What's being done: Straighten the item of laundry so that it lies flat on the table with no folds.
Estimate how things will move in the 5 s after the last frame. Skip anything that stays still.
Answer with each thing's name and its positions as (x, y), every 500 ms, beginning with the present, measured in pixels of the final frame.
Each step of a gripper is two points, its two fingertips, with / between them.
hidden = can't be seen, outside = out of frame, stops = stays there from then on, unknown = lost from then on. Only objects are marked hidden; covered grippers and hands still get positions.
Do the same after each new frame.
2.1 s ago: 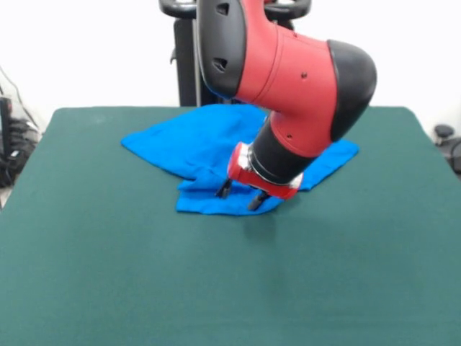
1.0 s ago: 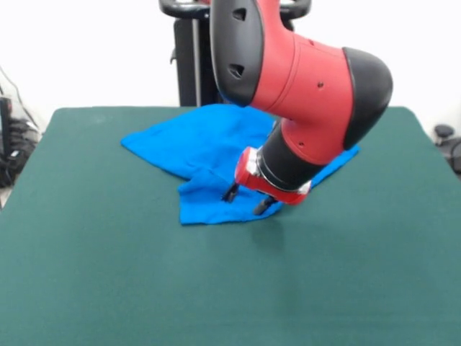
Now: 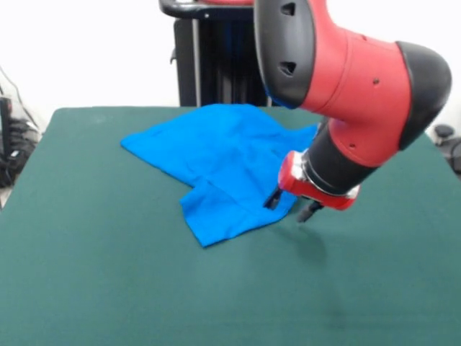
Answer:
gripper: (301, 223)/(277, 214) (306, 221)/(282, 212) (322, 163)/(299, 154) (332, 122)/(309, 110) (317, 126)/(295, 113) (311, 129)/(289, 116) (310, 136)/(290, 123) (304, 143)/(284, 130) (301, 148)/(282, 135) (305, 151)/(286, 139) (307, 156)/(289, 144)

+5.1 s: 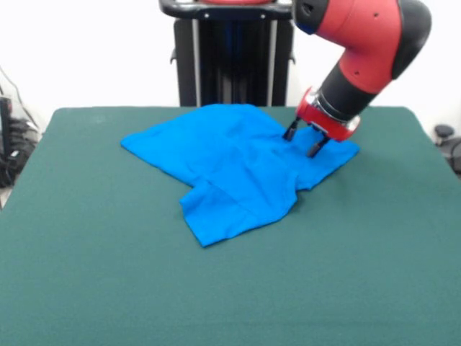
blue t-shirt: (236, 166) (236, 166) (236, 166) (237, 166) (238, 166) (238, 166) (239, 166) (239, 166) (240, 166) (245, 165) (254, 168)
gripper: (307, 156)/(289, 144) (306, 158)/(289, 145) (307, 160)/(290, 147) (309, 160)/(291, 147) (310, 161)/(293, 147) (312, 162)/(295, 148) (314, 162)/(297, 148) (314, 162)/(297, 148) (316, 162)/(299, 148) (327, 163)/(311, 148) (346, 167)/(331, 151)

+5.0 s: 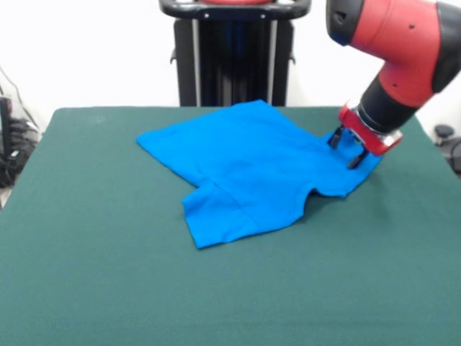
gripper: (346, 167)/(331, 151) (350, 169)/(335, 152) (351, 170)/(336, 153) (354, 171)/(338, 155) (356, 173)/(341, 156) (360, 174)/(345, 156) (361, 174)/(349, 156) (364, 175)/(352, 156) (365, 175)/(353, 156) (366, 176)/(354, 157) (373, 178)/(360, 159)

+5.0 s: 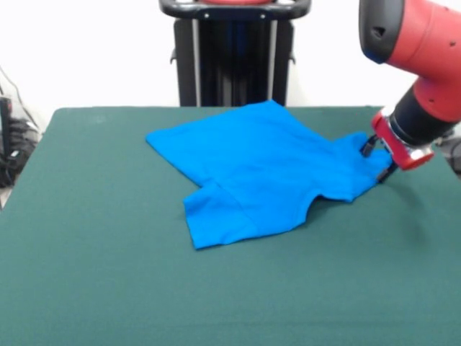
gripper: (372, 178)/(360, 159) (388, 184)/(375, 165) (399, 185)/(386, 166) (401, 142)/(388, 123) (366, 97)/(353, 78) (316, 106)/(306, 87) (314, 119)/(301, 101) (315, 130)/(301, 113) (304, 146)/(291, 129) (307, 154)/(293, 138) (306, 154)/(293, 137)

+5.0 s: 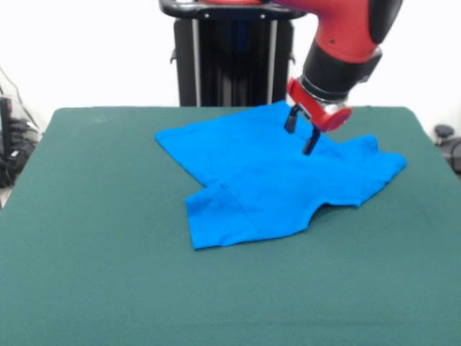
gripper: (303, 153)/(289, 136) (282, 145)/(270, 129) (278, 140)/(266, 124) (263, 154)/(252, 138) (250, 167)/(238, 151) (249, 169)/(237, 154) (249, 169)/(237, 154) (250, 168)/(238, 154) (243, 169)/(230, 154) (230, 171)/(216, 158) (228, 171)/(214, 159)

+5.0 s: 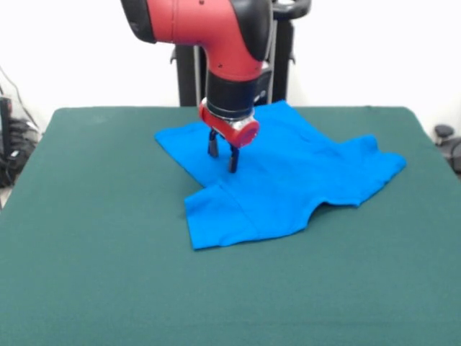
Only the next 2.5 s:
blue t-shirt: (269, 174) (267, 174) (262, 174) (257, 174) stops
gripper: (228, 171)/(214, 159) (218, 169)/(205, 155) (199, 175)/(187, 160) (194, 182)/(182, 166) (195, 181)/(183, 165) (200, 163)/(189, 146)

